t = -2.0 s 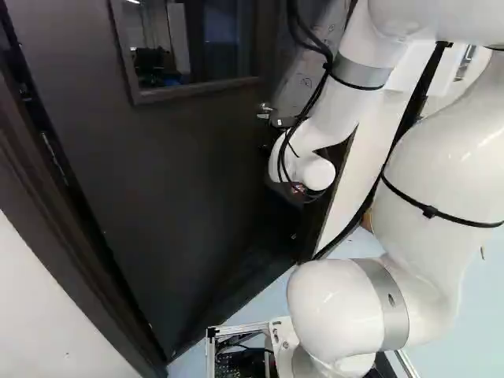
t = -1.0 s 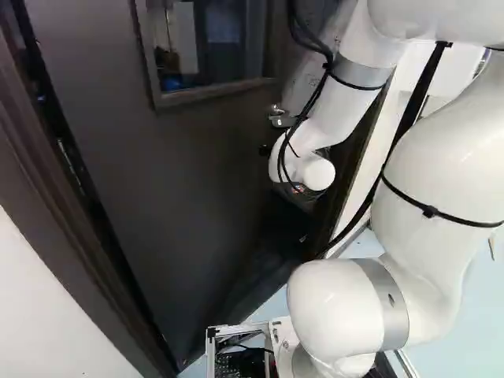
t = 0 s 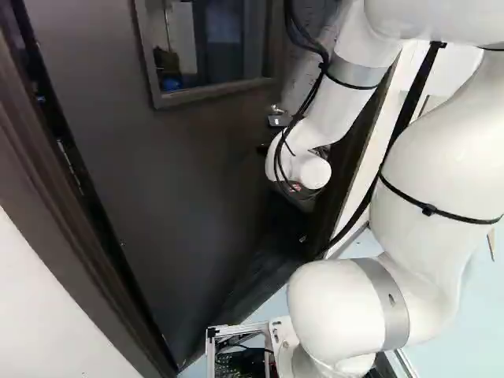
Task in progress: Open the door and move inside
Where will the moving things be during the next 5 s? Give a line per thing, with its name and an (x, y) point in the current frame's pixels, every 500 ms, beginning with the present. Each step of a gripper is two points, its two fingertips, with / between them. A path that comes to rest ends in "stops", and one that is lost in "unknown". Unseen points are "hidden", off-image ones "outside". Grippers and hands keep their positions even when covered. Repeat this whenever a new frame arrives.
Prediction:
dark brown door with window: (177, 144) (177, 144) (177, 144) (177, 144) (175, 144) (170, 144) (165, 144) (159, 144) (153, 144) (147, 145) (138, 146)
robot's right gripper: (262, 144)/(293, 143) (259, 143)/(289, 144) (255, 143)/(286, 144) (251, 143)/(281, 145) (243, 143)/(273, 144) (233, 142)/(264, 143) (225, 141)/(255, 141) (213, 141)/(243, 140) (200, 142)/(230, 140) (185, 145)/(216, 140) (170, 148)/(202, 141)

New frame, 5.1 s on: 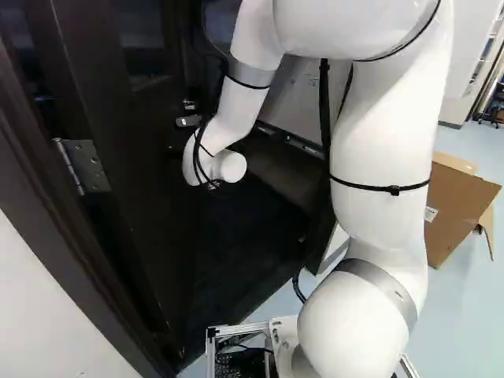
dark brown door with window: (136, 146) (125, 147) (113, 148) (101, 150) (94, 151) stops
robot's right gripper: (168, 147)/(200, 142) (152, 147)/(186, 146) (134, 151)/(169, 147) (131, 151)/(166, 147) (131, 151)/(166, 147) (128, 152)/(163, 147) (120, 153)/(156, 147) (113, 155)/(150, 148) (112, 155)/(148, 148) (126, 154)/(162, 148) (134, 153)/(168, 147)

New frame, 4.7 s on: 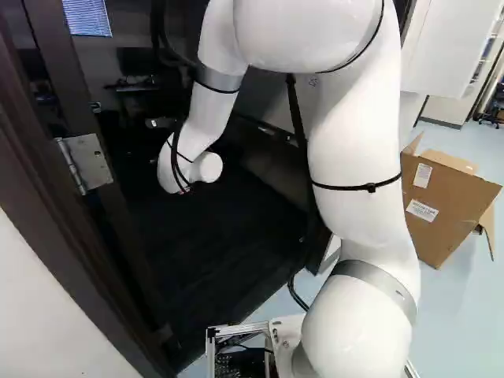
robot's right gripper: (128, 154)/(164, 148) (140, 152)/(174, 146) (166, 149)/(198, 144) (201, 151)/(233, 147) (234, 158)/(266, 155) (252, 166)/(286, 164) (260, 171)/(294, 169) stops

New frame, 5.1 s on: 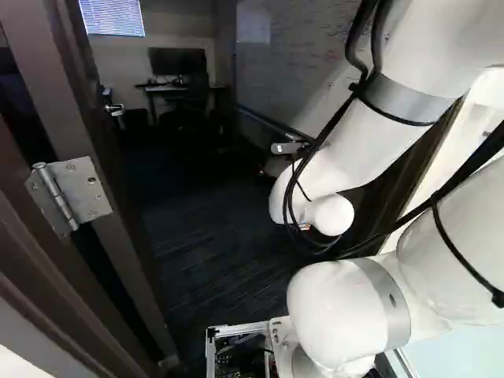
dark brown door with window: (98, 161) (106, 164) (112, 166) (117, 168) (123, 169) (113, 177) (101, 187) (91, 195) (86, 199) (81, 204) (75, 210)

